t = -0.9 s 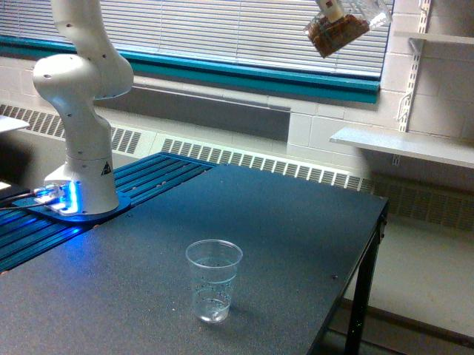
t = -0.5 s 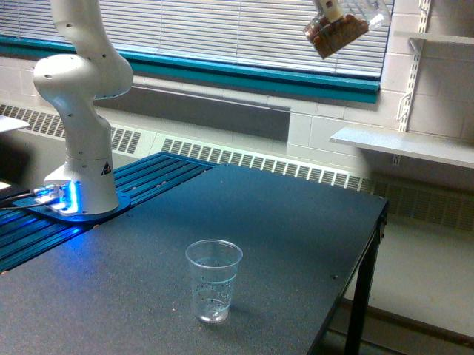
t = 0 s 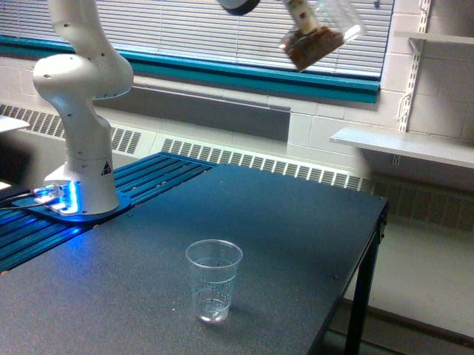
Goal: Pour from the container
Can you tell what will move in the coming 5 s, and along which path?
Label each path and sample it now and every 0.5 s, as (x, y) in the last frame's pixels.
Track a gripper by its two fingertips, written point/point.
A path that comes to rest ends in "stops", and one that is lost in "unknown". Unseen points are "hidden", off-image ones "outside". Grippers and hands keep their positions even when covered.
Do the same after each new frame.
clear plastic jar: (323, 33) (267, 60) (227, 101) (197, 127) (178, 150) (168, 167) (158, 179) (156, 187) (158, 191) (162, 189) (165, 187)
brown almonds: (312, 47) (256, 77) (212, 119) (182, 142) (163, 163) (153, 176) (144, 185) (146, 194) (152, 198) (158, 200) (165, 206)
gripper: (310, 47)/(311, 48) (262, 76)/(264, 77) (222, 117)/(224, 118) (190, 140)/(192, 141) (177, 161)/(179, 162) (165, 175)/(168, 176) (156, 184)/(159, 185) (152, 191)/(155, 192) (156, 193)/(159, 195) (161, 190)/(163, 191) (164, 188)/(166, 189)

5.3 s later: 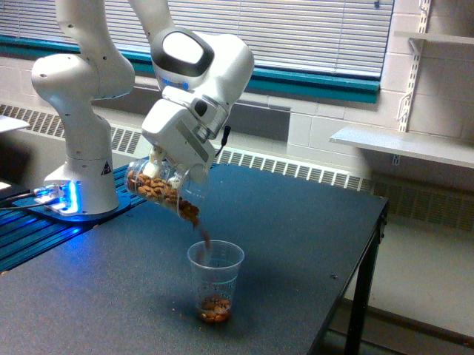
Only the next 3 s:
clear plastic jar: (167, 186) (168, 183) (168, 181) (168, 179) (169, 177) (172, 172) (176, 165)
brown almonds: (170, 212) (181, 229) (189, 247) (197, 264) (203, 277) (210, 292) (214, 300)
gripper: (165, 187)/(167, 189) (167, 184)/(169, 185) (169, 182)/(170, 184) (168, 180)/(170, 182) (167, 178)/(169, 180) (170, 173)/(172, 175) (173, 166)/(175, 169)

